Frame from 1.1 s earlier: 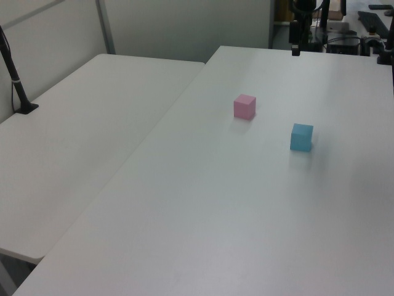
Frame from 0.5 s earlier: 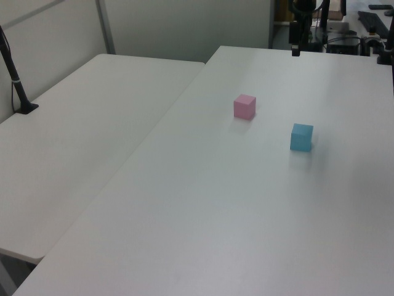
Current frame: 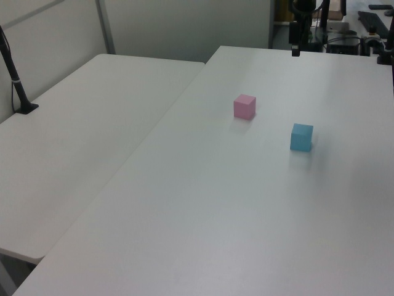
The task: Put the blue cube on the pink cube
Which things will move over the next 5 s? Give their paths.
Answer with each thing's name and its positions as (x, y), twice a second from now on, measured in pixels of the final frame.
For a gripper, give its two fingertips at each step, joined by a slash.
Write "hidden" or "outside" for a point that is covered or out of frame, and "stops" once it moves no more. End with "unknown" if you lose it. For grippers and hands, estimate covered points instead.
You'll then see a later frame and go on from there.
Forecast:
blue cube: (302, 138) (302, 138) (302, 138) (302, 138) (301, 137) (298, 129) (281, 91) (260, 79) (251, 85) (248, 89) (245, 92)
gripper: (304, 44)/(296, 56) (304, 55)/(297, 67) (301, 95)/(297, 110) (307, 118)/(306, 134) (302, 128)/(301, 143) (300, 126)/(299, 137) (284, 78)/(281, 85) (263, 76)/(258, 83) (253, 80)/(248, 88) (251, 88)/(245, 95) (252, 85)/(244, 96)

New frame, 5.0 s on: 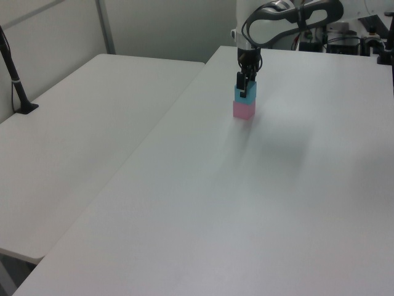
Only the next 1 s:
gripper: (252, 86)/(244, 96) (258, 58)/(248, 69) (308, 31)/(301, 41)

